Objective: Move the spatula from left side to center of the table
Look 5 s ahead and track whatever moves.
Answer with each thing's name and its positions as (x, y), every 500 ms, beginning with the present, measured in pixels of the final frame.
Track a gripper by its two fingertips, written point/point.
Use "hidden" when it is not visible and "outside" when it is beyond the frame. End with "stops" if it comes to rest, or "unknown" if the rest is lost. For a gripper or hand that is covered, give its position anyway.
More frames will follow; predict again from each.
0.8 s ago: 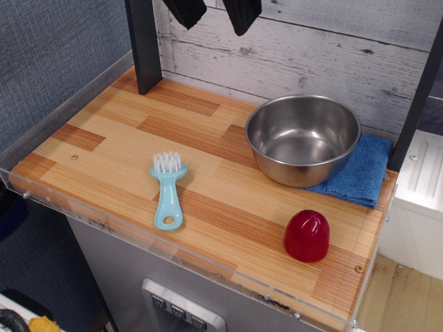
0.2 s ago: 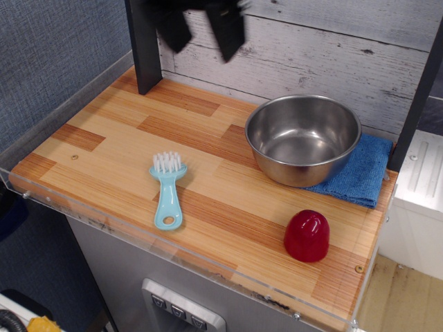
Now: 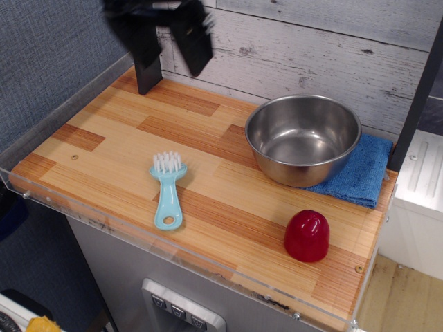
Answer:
light blue brush: (168, 190) (168, 190) (168, 190) (168, 189) (165, 189) (163, 188) (162, 147) (161, 95) (155, 65) (147, 76) (148, 95)
black robot gripper: (147, 66)/(195, 76) (143, 114)/(192, 121) (139, 162)/(189, 166) (138, 201)/(185, 203) (144, 200)/(181, 202) (150, 200)/(177, 202) (152, 161)/(177, 162) (152, 112)/(178, 112) (146, 82)/(171, 81) (139, 90)/(162, 89) (140, 108)/(162, 107)

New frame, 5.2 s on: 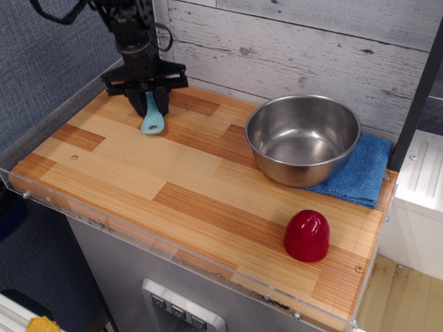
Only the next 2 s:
black robot gripper: (143, 116)/(164, 115) (143, 119)/(167, 116) (138, 118)/(176, 113) (134, 100)/(178, 95) (131, 75)/(177, 67)

